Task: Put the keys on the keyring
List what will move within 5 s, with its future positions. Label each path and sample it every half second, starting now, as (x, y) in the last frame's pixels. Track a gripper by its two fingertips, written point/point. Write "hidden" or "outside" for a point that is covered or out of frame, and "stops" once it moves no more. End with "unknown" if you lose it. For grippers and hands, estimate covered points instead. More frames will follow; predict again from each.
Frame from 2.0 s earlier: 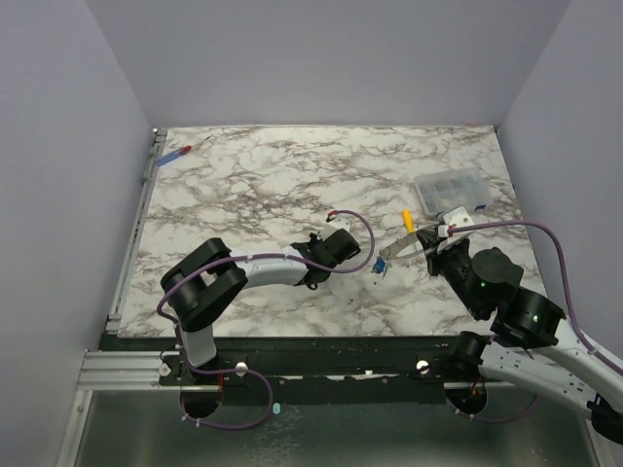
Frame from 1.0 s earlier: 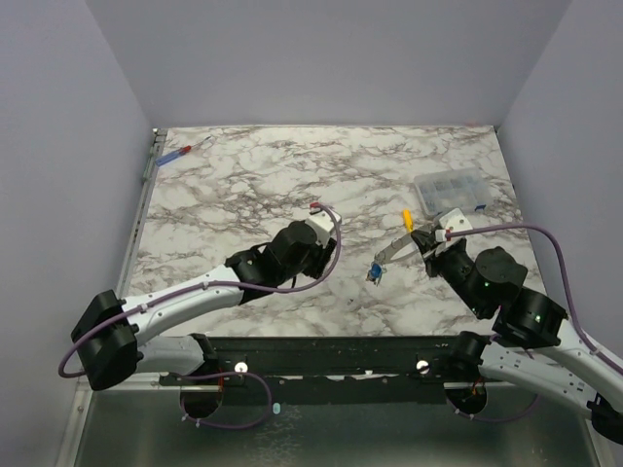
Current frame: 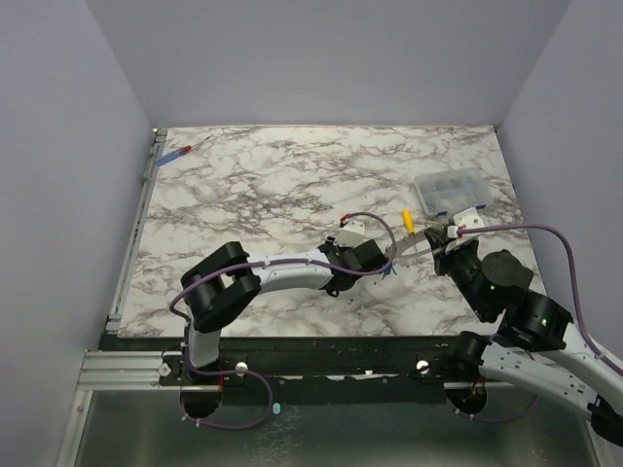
large metal keyring with tagged keys: (409, 246) (412, 247) (410, 249) (400, 249) (391, 255) (362, 295) (356, 293) (366, 282) (365, 282) (368, 283) (372, 280)
key with black tag: hidden hidden hidden hidden hidden (303, 274) (286, 321) stops
robot's left gripper: (325, 265)/(334, 267) (323, 268)/(327, 270) (325, 268)/(325, 268) (321, 254)/(321, 254) (323, 247)/(323, 247) (323, 240)/(323, 240) (317, 237)/(331, 252) (283, 285)/(306, 283) (275, 317)/(293, 307) (282, 316)/(295, 308) (289, 315)/(296, 311)
robot's right gripper: (428, 228)/(428, 228) (428, 229)/(428, 229) (427, 229)/(427, 229) (422, 230)/(422, 230) (399, 243)/(399, 243) (366, 281)/(366, 281) (362, 282)/(362, 282) (370, 272)/(370, 272) (372, 269)/(372, 269) stops

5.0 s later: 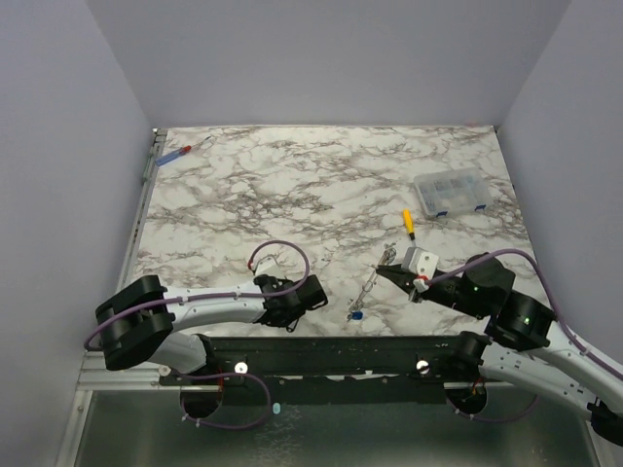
large metal keyring with tagged keys: (372, 280) (372, 281) (373, 281) (373, 280) (373, 281) (372, 282) (370, 284) (366, 285) (361, 285) (359, 263) (354, 265)
key with black tag: (291, 321) (295, 320) (298, 318) (299, 318) (299, 318) (302, 313) (309, 299) (306, 279) (314, 257) (332, 243) (344, 239)
robot's left gripper: (289, 315)/(296, 311) (294, 312)/(302, 308) (296, 310)/(304, 307) (296, 307)/(302, 305) (298, 306)/(302, 305) (301, 305)/(301, 305) (305, 291)/(305, 291) (302, 273)/(302, 273) (310, 247)/(310, 247) (326, 227)/(326, 227) (345, 224)/(345, 224)
robot's right gripper: (377, 268)/(377, 268) (378, 267)/(378, 267) (378, 267)/(378, 267) (378, 267)/(378, 267) (378, 267)/(378, 267) (378, 268)/(378, 268) (375, 271)/(375, 271) (372, 272)/(372, 272) (364, 275)/(364, 275) (366, 248)/(366, 248) (362, 248)/(362, 248)

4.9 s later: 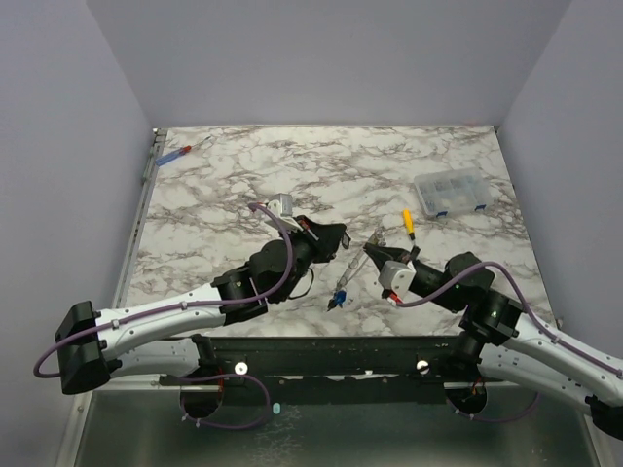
large metal keyring with tagged keys: (355, 265) (350, 266) (345, 268) (332, 260) (332, 258) (332, 258) (332, 259) stops
robot's left gripper: (343, 224)/(343, 224) (348, 223)/(348, 223) (334, 219)/(334, 219) (333, 222)/(333, 222) (334, 228)/(334, 228) stops
robot's right gripper: (364, 246)/(364, 246) (352, 251)/(352, 251) (347, 257)/(347, 257) (338, 249)/(338, 249) (341, 240)/(341, 240) (340, 247)/(340, 247) (339, 245)/(339, 245) (340, 243)/(340, 243) (341, 241)/(341, 241) stops

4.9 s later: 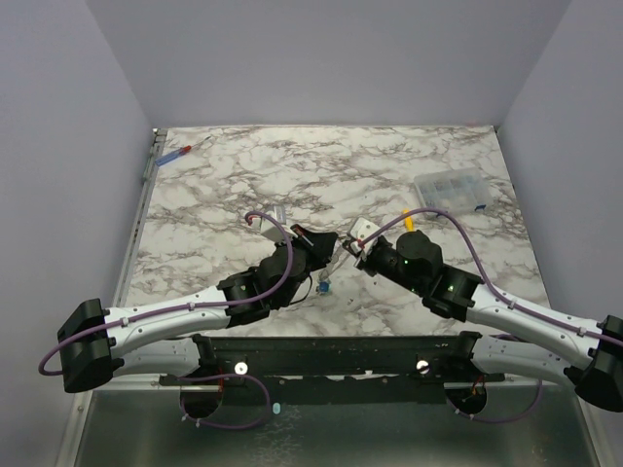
key with black tag: (337, 240) (336, 243) (334, 246) (328, 270) (321, 302) (318, 295) (315, 291) (317, 289) (320, 291) (322, 291) (325, 293)
robot's right gripper: (345, 242)/(345, 242) (345, 239)/(345, 239) (347, 245)/(347, 245) (338, 257)/(338, 257) (339, 249)/(339, 249) (340, 248)/(340, 248) (339, 245)/(339, 245) (341, 243)/(341, 243) stops

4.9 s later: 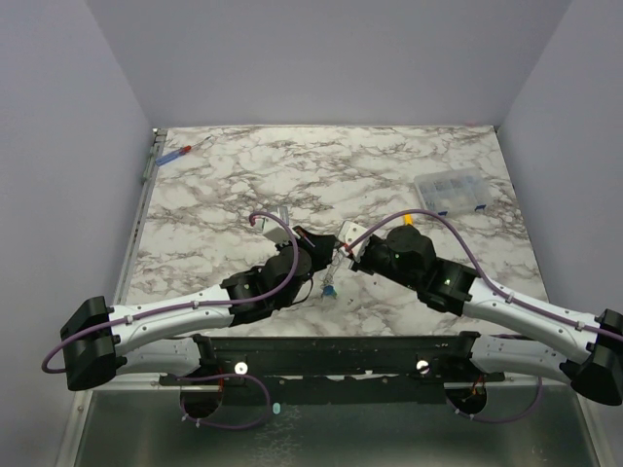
large metal keyring with tagged keys: (335, 262) (336, 261) (337, 259) (339, 261) (342, 273) (349, 279) (355, 272) (355, 280) (354, 287) (356, 289) (359, 290)
key with black tag: (325, 293) (324, 291) (323, 291) (325, 291) (329, 305) (336, 316) (339, 312) (338, 323) (342, 333) (349, 334) (356, 334)
robot's left gripper: (333, 236)/(333, 236) (333, 236)/(333, 236) (326, 239)/(328, 238) (298, 232)/(310, 231) (289, 235)/(321, 246) (318, 239)/(342, 264) (336, 226)/(354, 252) (334, 236)/(348, 271) (347, 258)/(352, 276) (355, 266)/(357, 279) (359, 276)/(359, 276)
robot's right gripper: (343, 242)/(343, 242) (345, 241)/(345, 241) (345, 241)/(345, 241) (348, 240)/(348, 240) (349, 254)/(349, 254) (355, 267)/(355, 267) (361, 259)/(361, 259) (362, 263)/(362, 263) (360, 276)/(360, 276) stops

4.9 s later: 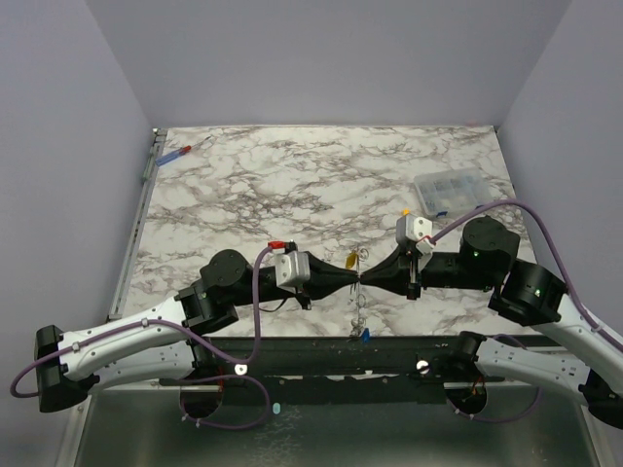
robot's left gripper: (359, 275)/(359, 276) (358, 276)/(358, 276) (357, 274)/(357, 274) (357, 277)/(357, 277) (358, 278)/(358, 278) (359, 280)/(359, 280) (359, 280)/(359, 280) (360, 281)/(360, 281) (358, 272)/(362, 290) (348, 262)/(354, 285) (360, 266)/(364, 282)
robot's right gripper: (360, 278)/(360, 278) (358, 284)/(359, 269) (367, 282)/(370, 261) (364, 282)/(365, 269) (362, 282)/(363, 272) (361, 281)/(361, 273) (361, 282)/(361, 273) (361, 280)/(361, 280) (368, 281)/(368, 281) (377, 271)/(377, 271) (371, 277)/(371, 277)

